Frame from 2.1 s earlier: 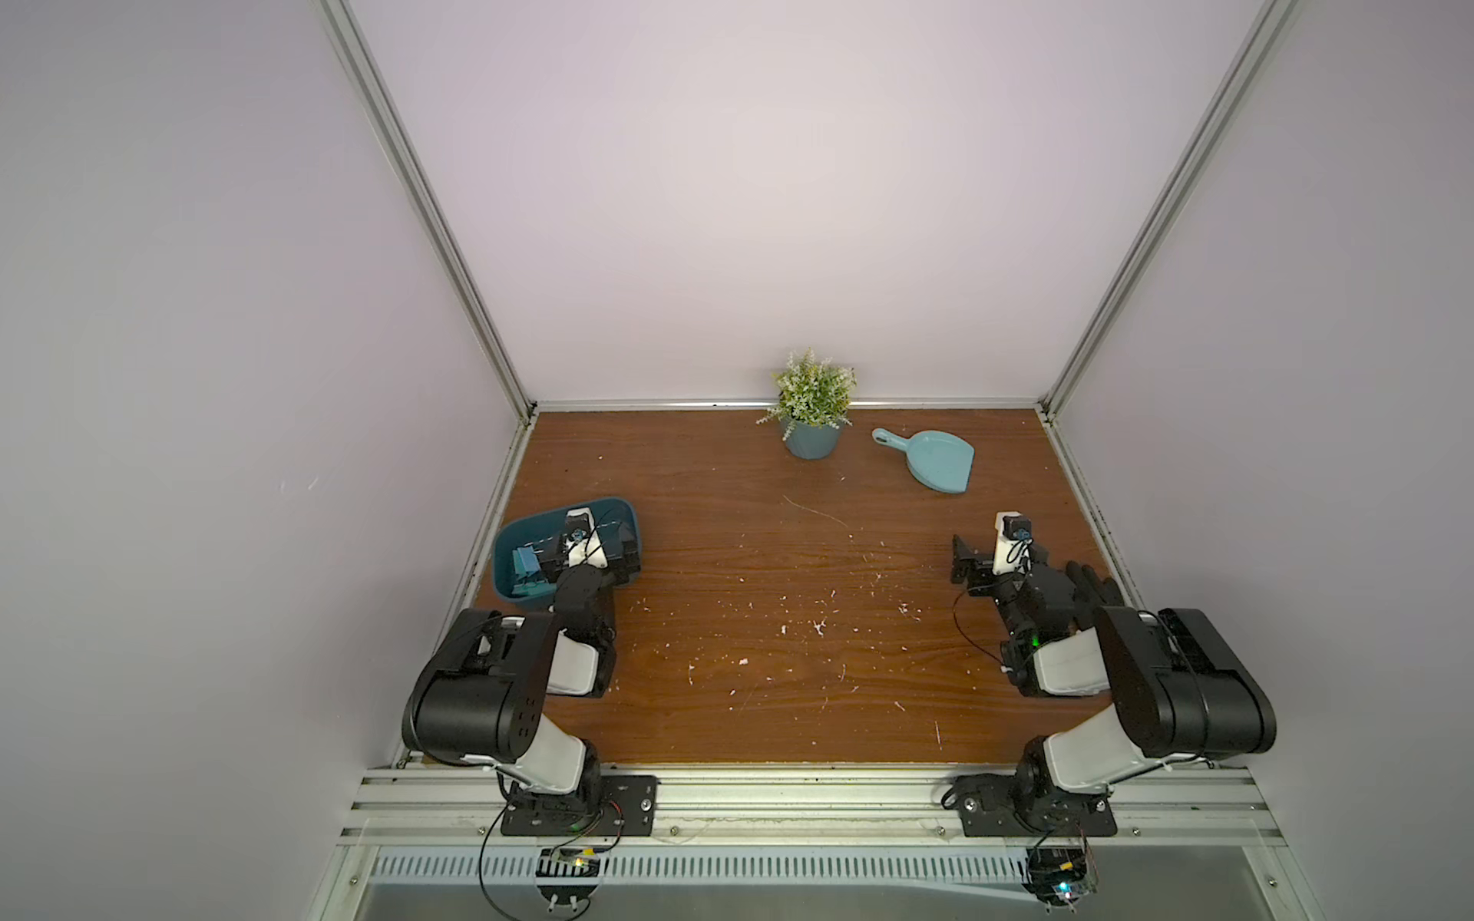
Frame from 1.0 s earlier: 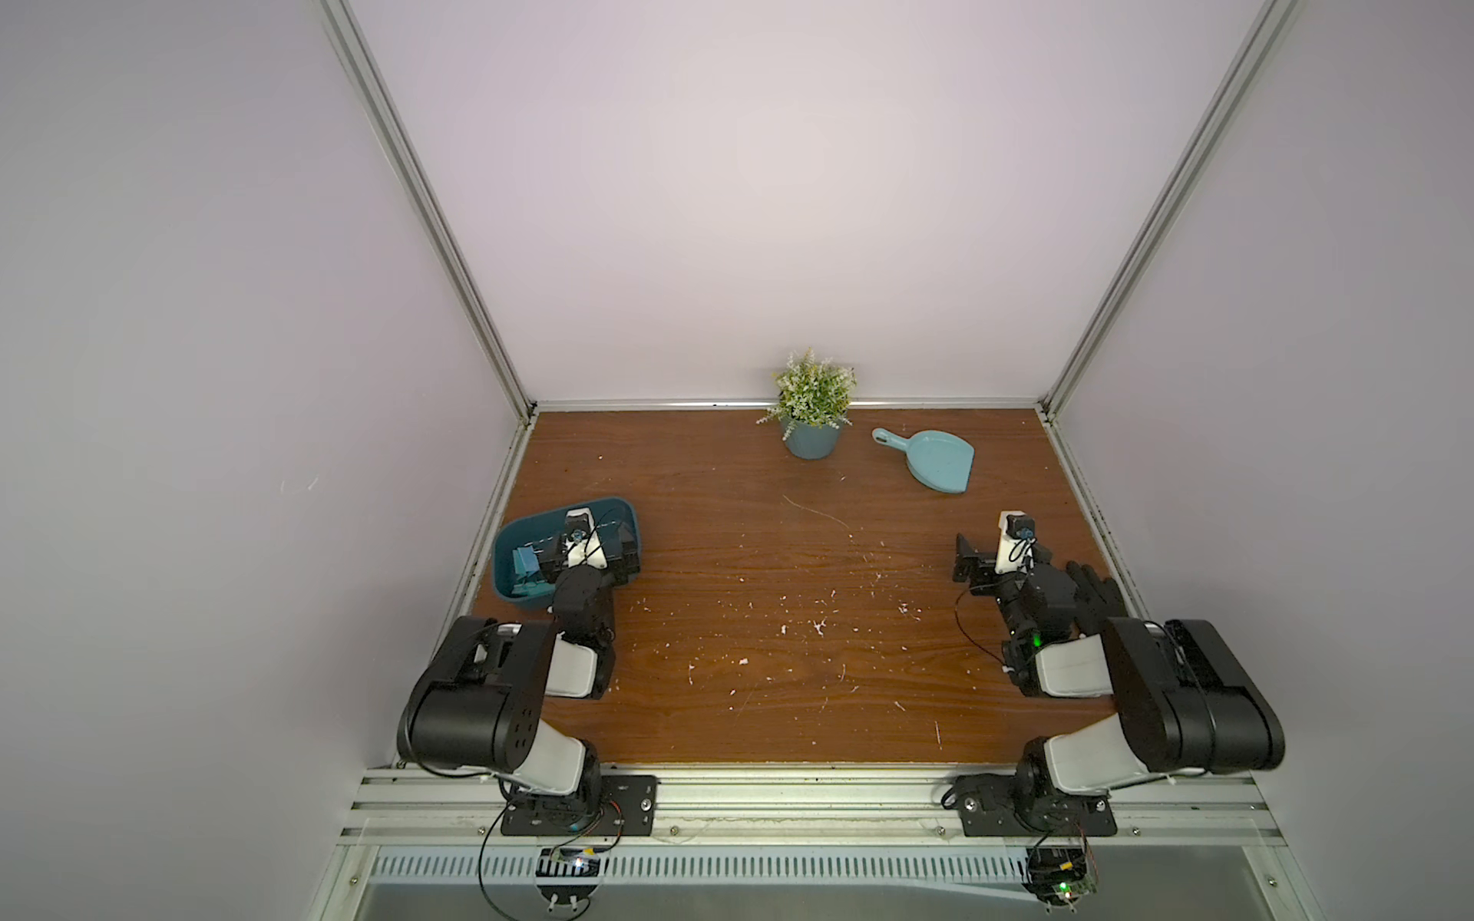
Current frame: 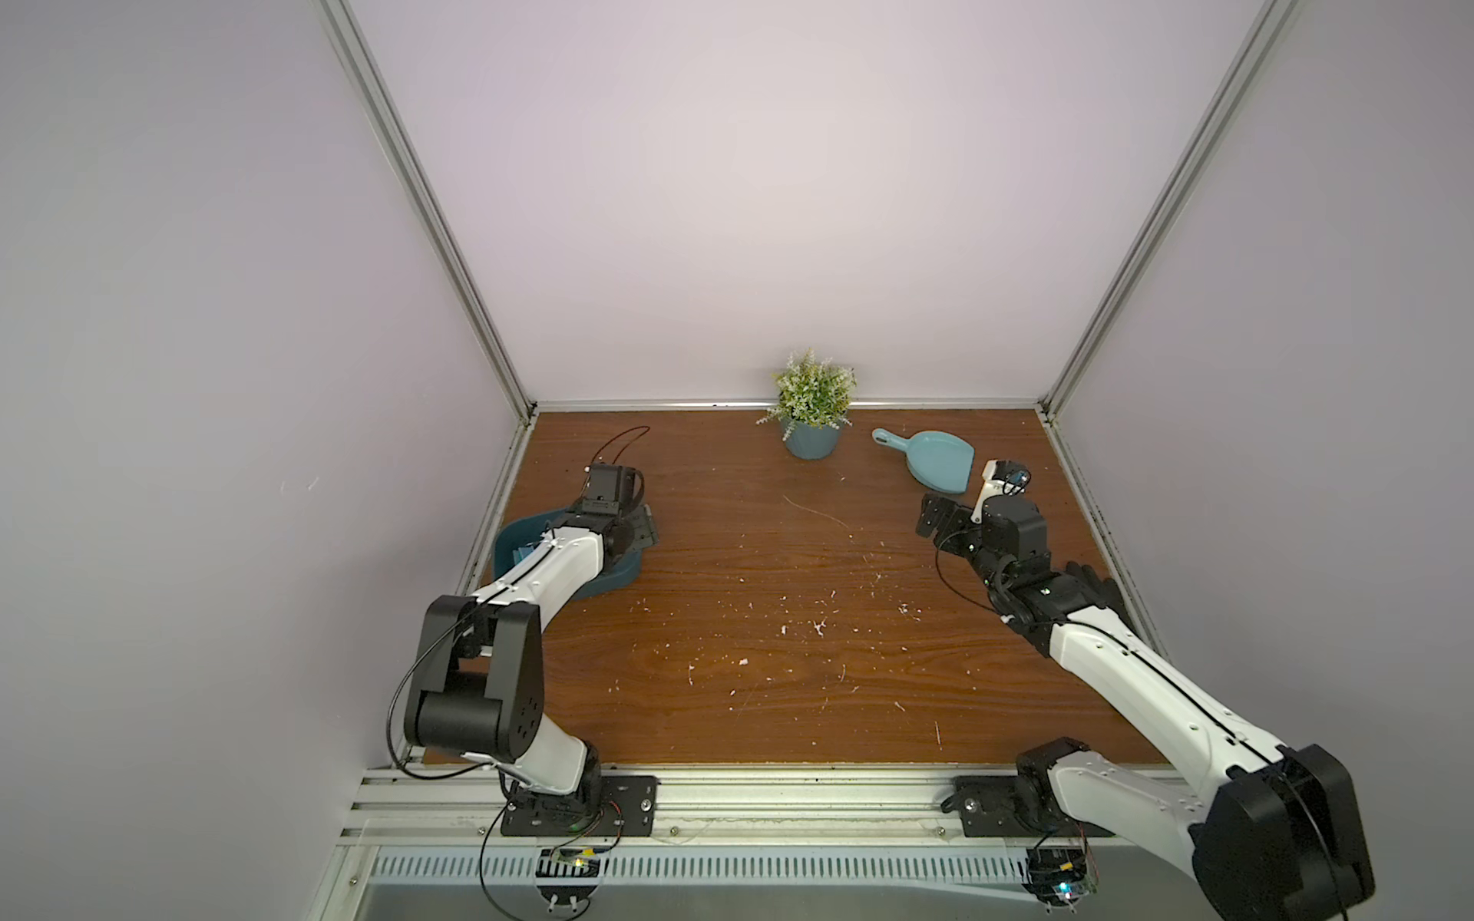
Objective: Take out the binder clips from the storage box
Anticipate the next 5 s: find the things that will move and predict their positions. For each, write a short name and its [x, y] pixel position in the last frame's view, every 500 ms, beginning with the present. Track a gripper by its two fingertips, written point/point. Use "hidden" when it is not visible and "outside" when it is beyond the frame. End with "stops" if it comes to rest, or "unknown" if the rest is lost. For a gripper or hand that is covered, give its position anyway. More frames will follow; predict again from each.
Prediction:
teal storage box: [569, 550] [579, 552] [654, 544] [746, 529] [757, 527] [760, 527] [760, 528] [761, 536] [781, 564] [799, 580] [797, 580]
blue binder clip: [525, 560] [537, 556] [615, 539] [707, 522] [718, 520] hidden [719, 521] [721, 528] [738, 554] [757, 566] [755, 566]
teal binder clip: hidden hidden hidden [702, 522] [713, 520] hidden hidden [717, 528] [732, 554] [751, 566] hidden
teal binder clip: hidden hidden hidden hidden hidden hidden [746, 537] [747, 545] [765, 572] [783, 587] [783, 587]
teal binder clip: hidden hidden hidden hidden hidden hidden [776, 523] hidden hidden hidden [815, 571]
teal binder clip: hidden hidden hidden hidden hidden hidden [778, 544] [782, 551] [800, 578] [822, 596] [822, 596]
robot's left gripper: [609, 540]/[647, 526] [644, 538]/[649, 537] [736, 538]/[739, 537] [824, 530]/[826, 530] [821, 535]/[853, 526] [758, 509]/[811, 495] [673, 527]/[715, 513] [685, 540]/[694, 538] [716, 580]/[723, 579] [713, 593]/[745, 582] [651, 567]/[700, 539]
robot's right gripper: [927, 497]/[978, 514] [915, 520]/[970, 533] [920, 526]/[975, 539] [920, 531]/[976, 543] [912, 535]/[967, 545] [861, 533]/[914, 535] [771, 525]/[813, 520] [757, 524]/[807, 517] [779, 539]/[832, 531] [789, 560]/[833, 554] [744, 568]/[775, 563]

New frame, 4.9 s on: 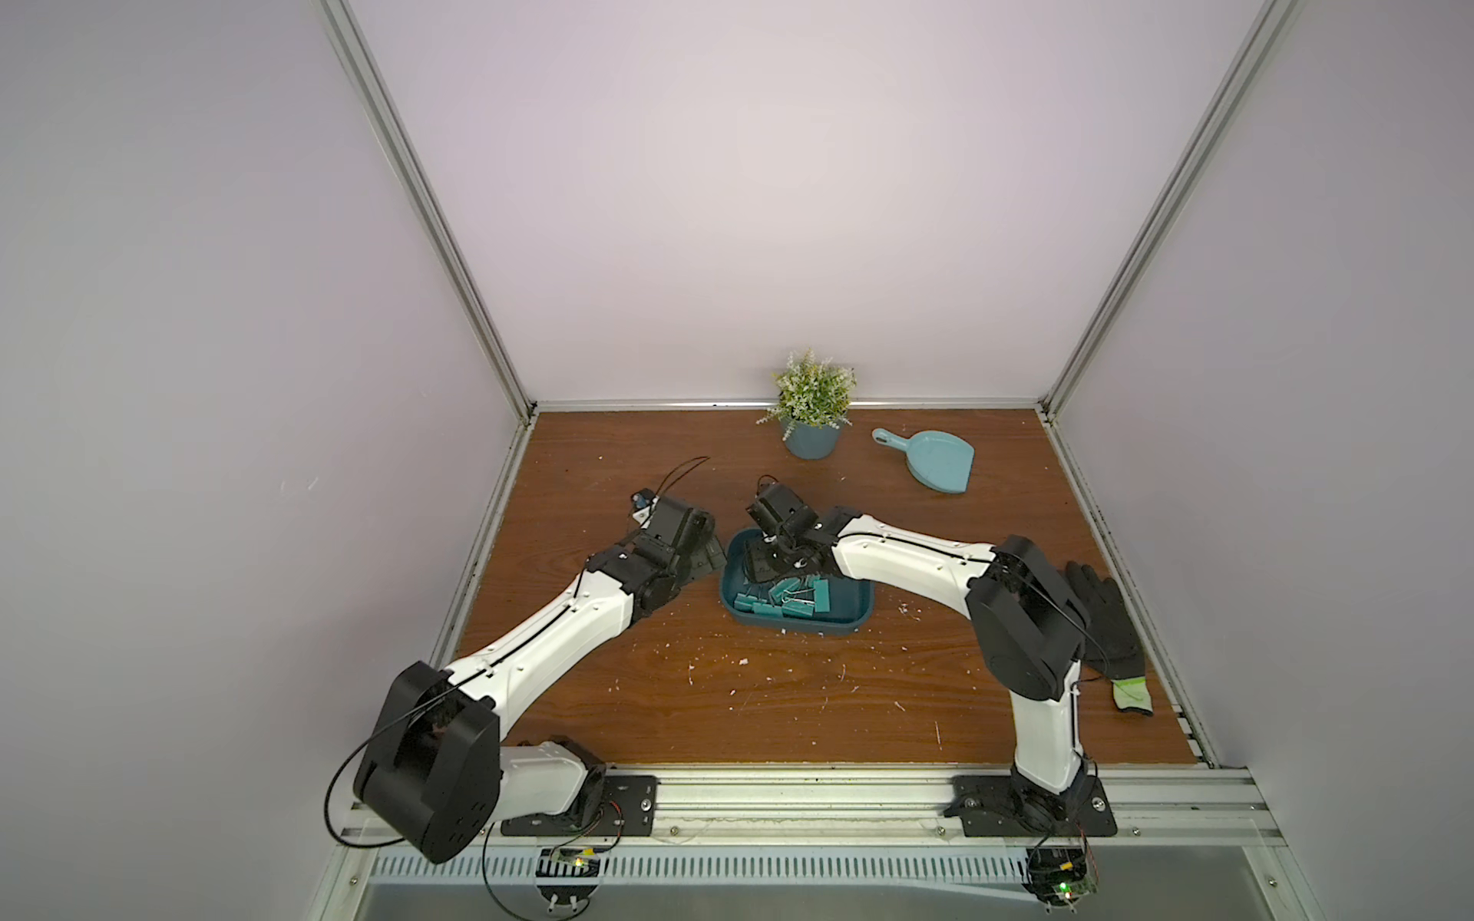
robot's left gripper: [664, 571]/[713, 544] [633, 563]/[683, 533] [627, 565]/[678, 535] [623, 561]/[674, 531] [618, 559]/[669, 530] [618, 560]/[670, 531] [617, 559]/[670, 531] [609, 555]/[663, 526] [561, 556]/[618, 520] [539, 573]/[597, 535] [549, 567]/[607, 532]
robot's right gripper: [748, 564]/[780, 559] [743, 570]/[768, 568] [749, 565]/[766, 564] [746, 562]/[766, 559] [754, 571]/[776, 568] [750, 566]/[771, 564] [752, 566]/[766, 565] [751, 554]/[765, 550] [695, 652]/[705, 639] [676, 696]/[683, 681] [669, 694]/[688, 653]

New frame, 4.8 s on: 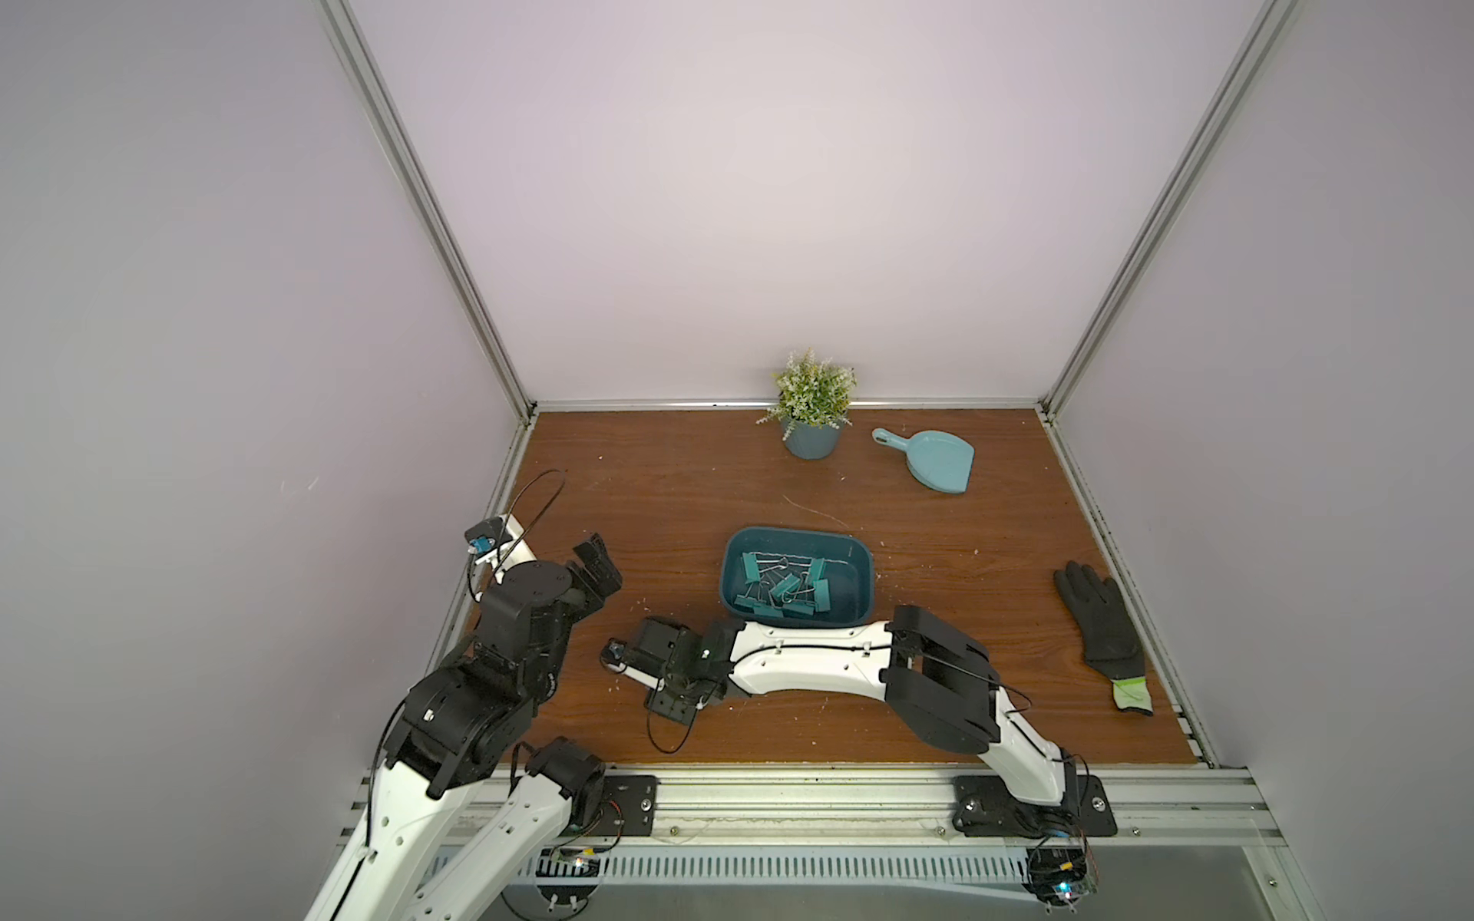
robot's left gripper: [542, 573]/[600, 537] [573, 561]/[631, 529] [623, 563]/[678, 535] [626, 573]/[680, 544] [626, 572]/[680, 543] [624, 571]/[678, 542] [624, 571]/[677, 542] [610, 563]/[664, 533] [564, 559]/[620, 522] [557, 570]/[613, 533] [567, 571]/[623, 535]
robot's right gripper: [660, 701]/[673, 669] [696, 646]/[727, 605] [755, 574]/[789, 560] [739, 570]/[760, 563] [737, 572]/[757, 566] [735, 571]/[758, 565] [744, 568]/[756, 565] [748, 550]/[761, 544] [706, 666]/[713, 650] [699, 702]/[705, 687] [693, 714]/[712, 660]

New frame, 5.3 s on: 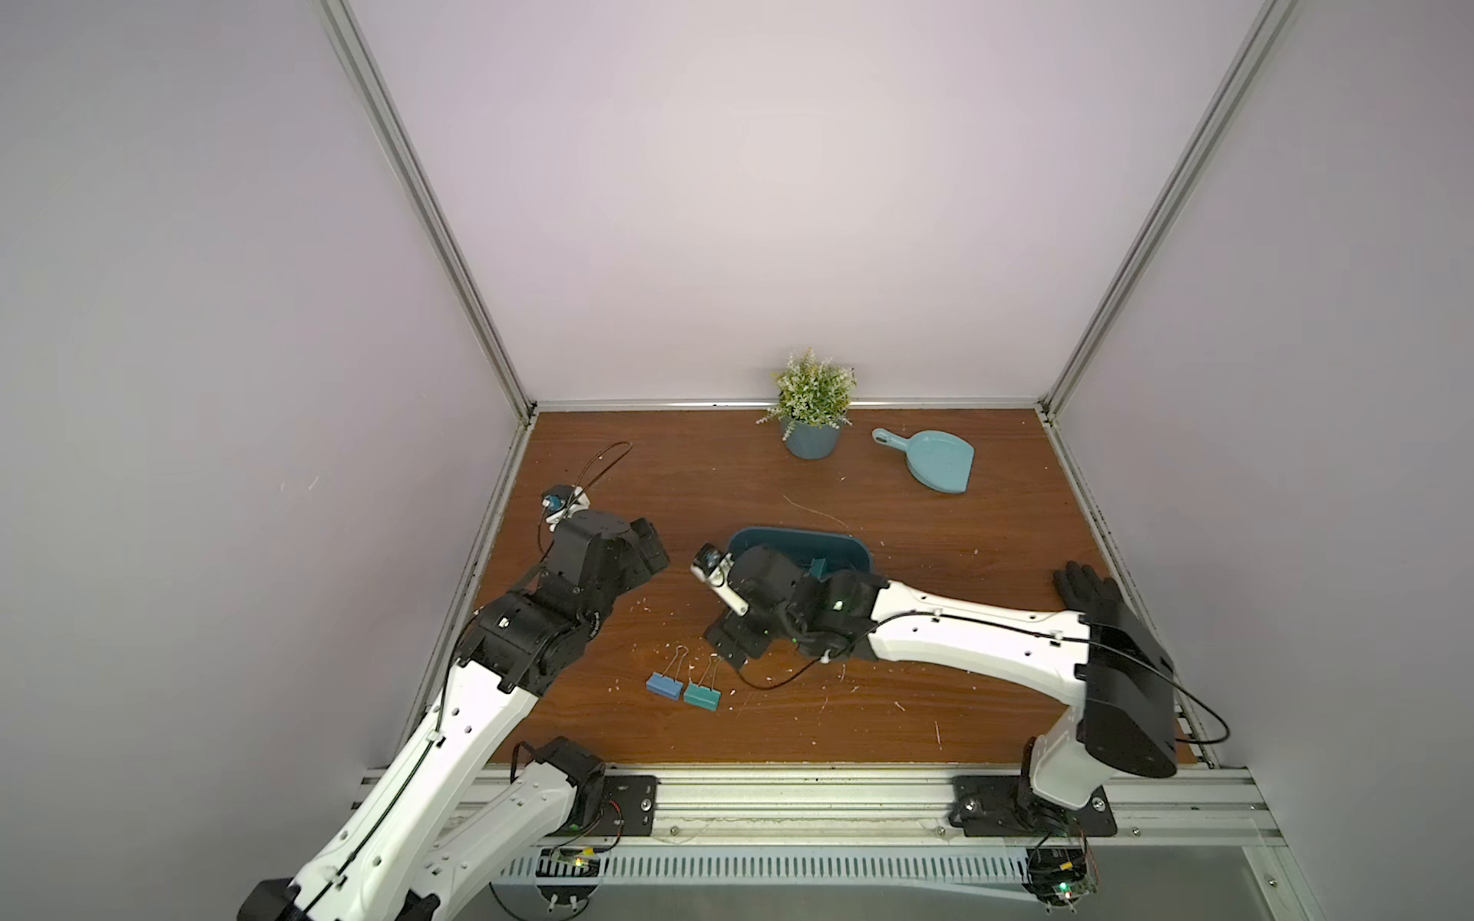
robot's left gripper: [598, 560]/[654, 528] [686, 563]/[727, 547] [759, 571]/[786, 573] [779, 580]/[801, 586] [783, 583]/[809, 592] [781, 587]/[804, 596] [783, 581]/[795, 585] [780, 557]/[793, 561] [769, 640]/[784, 646] [754, 681]/[768, 687] [754, 682]/[779, 693]
robot's right gripper: [709, 629]/[749, 580] [821, 560]/[875, 543] [855, 538]/[908, 535] [852, 539]/[904, 537] [852, 540]/[903, 538] [849, 541]/[900, 538] [848, 540]/[898, 538] [843, 540]/[892, 538] [843, 549]/[892, 546] [835, 569]/[886, 565] [837, 569]/[888, 566]

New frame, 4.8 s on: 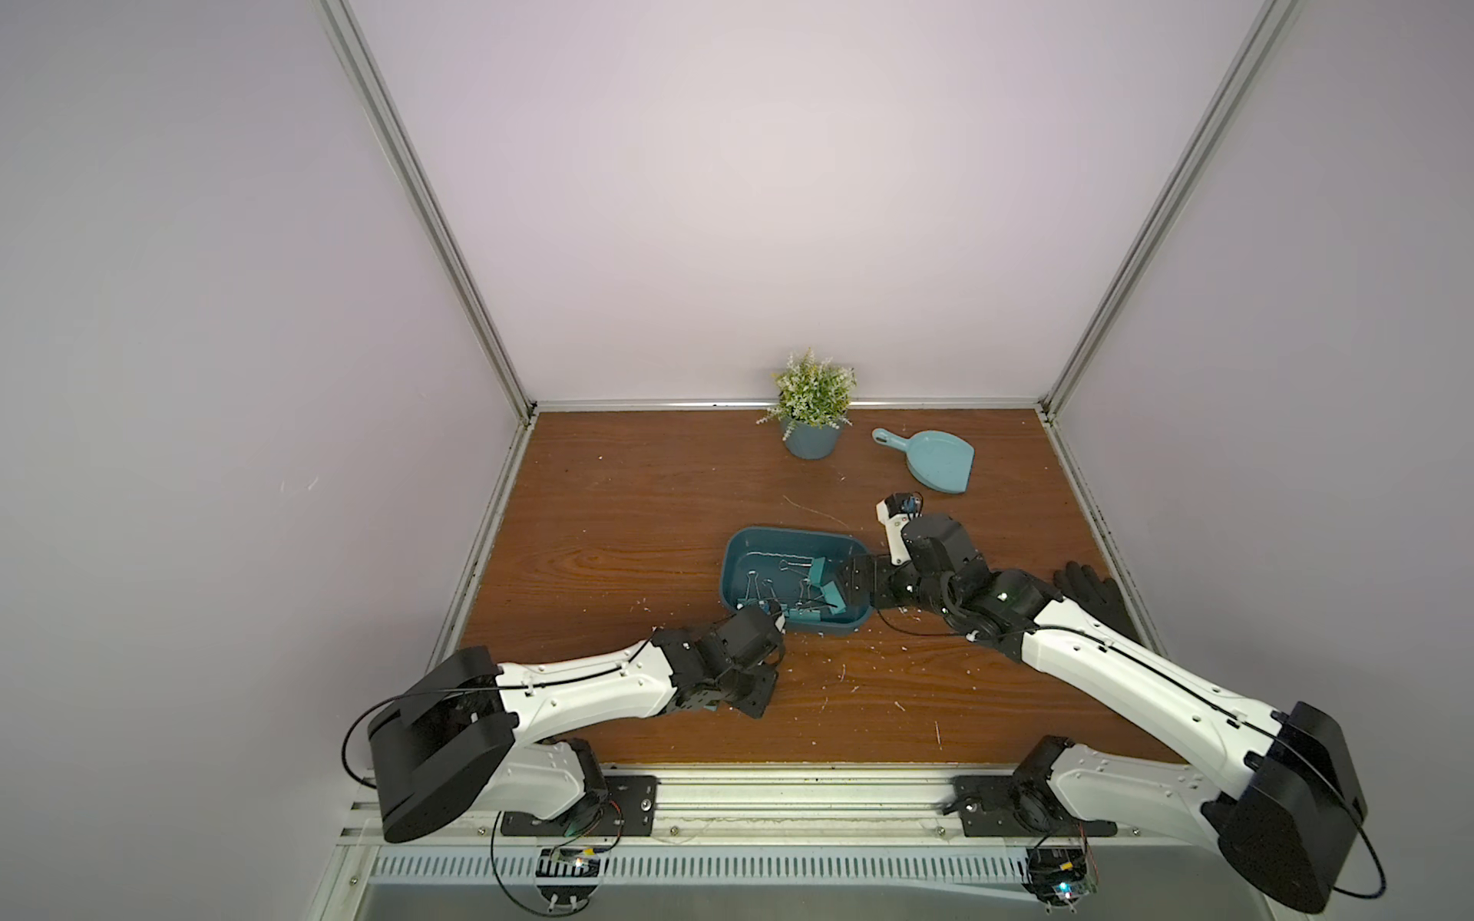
robot's left gripper: [759, 683]/[774, 690] [743, 662]/[785, 679] [679, 579]/[733, 570] [668, 579]/[723, 567] [668, 576]/[723, 567] [670, 568]/[726, 560] [670, 566]/[725, 559] [668, 561]/[723, 554] [659, 559]/[715, 547] [663, 568]/[718, 558] [665, 569]/[721, 561]
robot's right gripper: [836, 569]/[887, 566] [830, 575]/[880, 571] [810, 566]/[839, 565] [801, 571]/[829, 572] [806, 568]/[829, 570] [810, 568]/[825, 569] [814, 550]/[828, 552] [822, 587]/[837, 590] [835, 645]/[850, 648] [813, 685]/[827, 690] [803, 676]/[818, 686]

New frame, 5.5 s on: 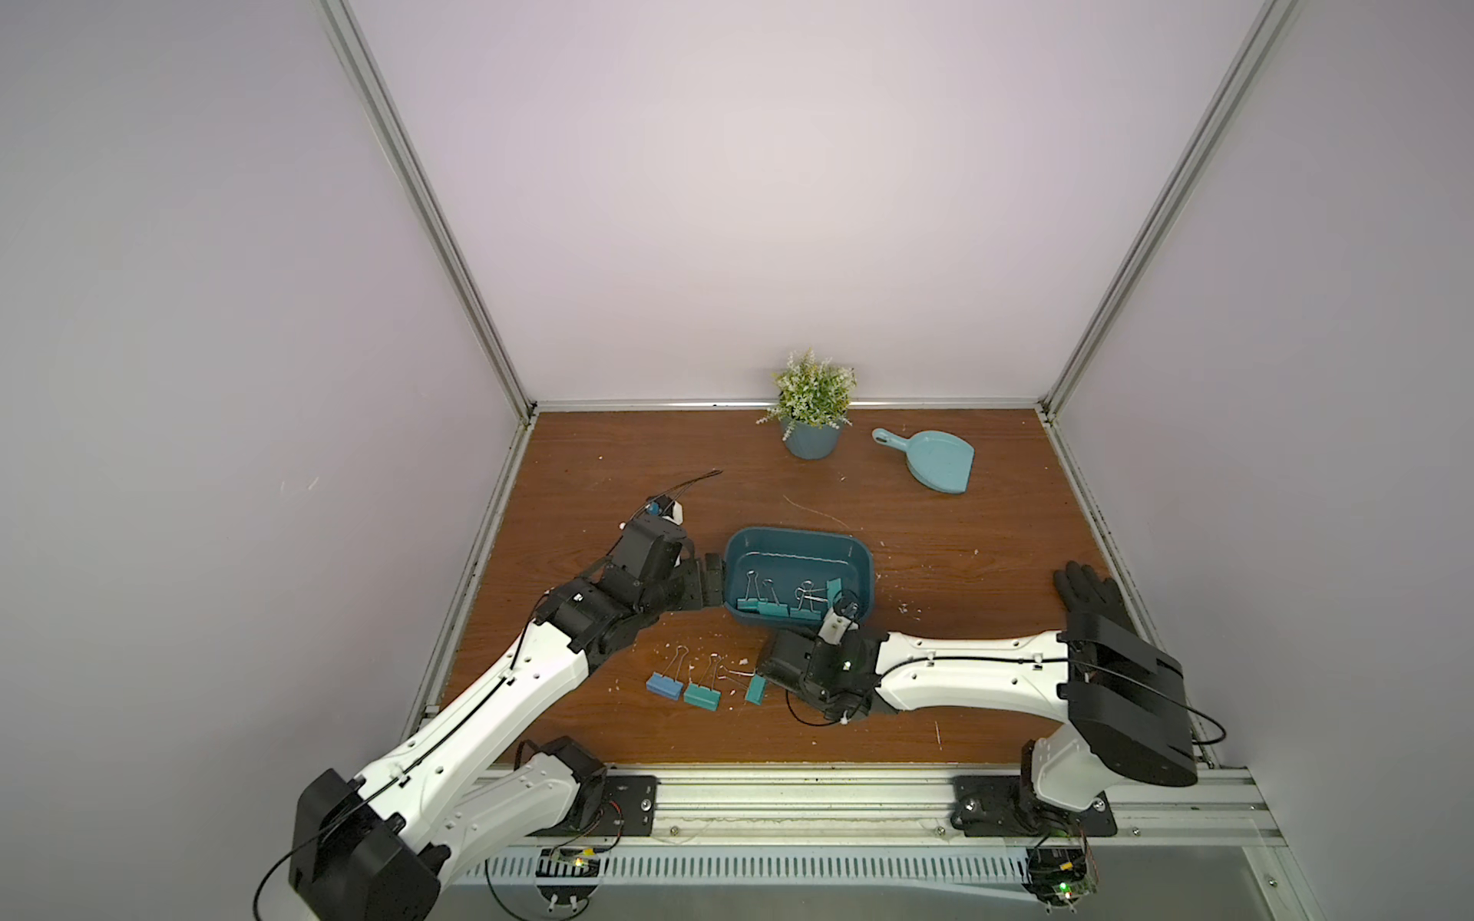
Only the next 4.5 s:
robot's left gripper: [670, 573]/[726, 567] [708, 567]/[757, 563] [705, 556]/[755, 552] [701, 569]/[754, 566] [702, 569]/[754, 566] [700, 571]/[753, 568] [699, 567]/[752, 565] [694, 566]/[748, 563] stops
robot's right gripper: [782, 661]/[823, 685] [832, 584]/[881, 612] [826, 575]/[859, 583] [826, 589]/[856, 593] [824, 588]/[840, 589] [813, 563]/[837, 564] [813, 570]/[840, 571] [825, 579]/[838, 580] [821, 559]/[835, 561] [848, 635]/[863, 639]

